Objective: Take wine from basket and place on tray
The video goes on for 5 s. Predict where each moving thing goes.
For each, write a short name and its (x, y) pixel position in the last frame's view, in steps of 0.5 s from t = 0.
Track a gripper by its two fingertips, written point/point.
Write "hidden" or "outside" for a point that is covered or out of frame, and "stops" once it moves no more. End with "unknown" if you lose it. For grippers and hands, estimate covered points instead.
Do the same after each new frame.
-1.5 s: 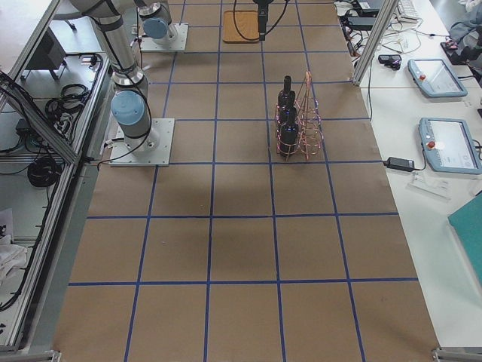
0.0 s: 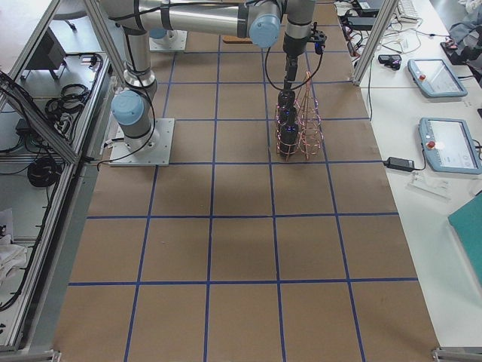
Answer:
dark wine bottle: (288, 117) (288, 117) (288, 117) (289, 115) (284, 106) (266, 86) (247, 75) (247, 62) (249, 53) (250, 45) (252, 43)
robot's right gripper: (288, 71)/(288, 86) (288, 85)/(289, 99) (289, 96)/(289, 104) (292, 98)/(292, 104) (294, 78)/(294, 84) (268, 58)/(268, 64) (247, 51)/(246, 56) (246, 36)/(244, 41) (248, 27)/(246, 31) (250, 23)/(247, 26) (252, 18)/(249, 22)

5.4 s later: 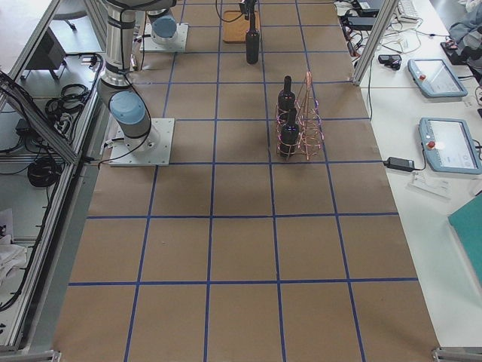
robot's left gripper: outside outside outside outside outside/(246, 2) (253, 6)/(251, 15) (253, 18)/(251, 26) (254, 21)/(252, 29) stops
robot's right gripper: (252, 17)/(248, 22) (260, 9)/(251, 19) (264, 11)/(257, 23) (257, 26)/(256, 40) (256, 31)/(256, 46) stops

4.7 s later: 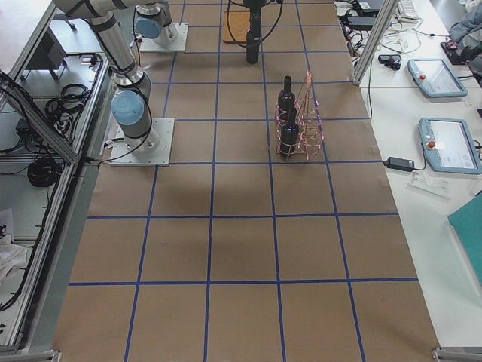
dark wine bottle: (252, 42) (252, 39) (252, 35) (252, 19) (248, 6) (244, 4) (242, 7) (241, 9) stops
robot's left gripper: (255, 23)/(254, 29) (255, 25)/(254, 28) (256, 21)/(255, 24) outside/(256, 2) outside outside outside outside outside outside outside

